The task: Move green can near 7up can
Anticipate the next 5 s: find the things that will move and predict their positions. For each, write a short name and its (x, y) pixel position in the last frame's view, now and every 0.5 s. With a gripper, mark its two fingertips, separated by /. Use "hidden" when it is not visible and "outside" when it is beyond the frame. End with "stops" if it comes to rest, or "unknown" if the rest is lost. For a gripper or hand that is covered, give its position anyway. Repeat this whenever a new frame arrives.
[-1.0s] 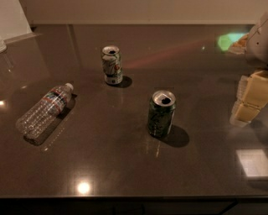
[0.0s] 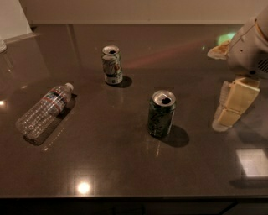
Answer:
green soda can: (161, 114) (161, 114) (161, 114) (157, 108) (153, 103) (147, 95) (139, 83) (133, 73) (131, 68) (129, 68) (129, 70)
robot gripper: (218, 128)/(209, 55) (192, 137)/(182, 66) (170, 143)/(162, 75) (160, 128)/(155, 77) (149, 114)/(147, 78) (138, 99)/(140, 75) (128, 84)/(131, 64) (121, 73)/(126, 55) (120, 68)/(125, 52) (119, 68)/(124, 52) (119, 71)/(125, 54)

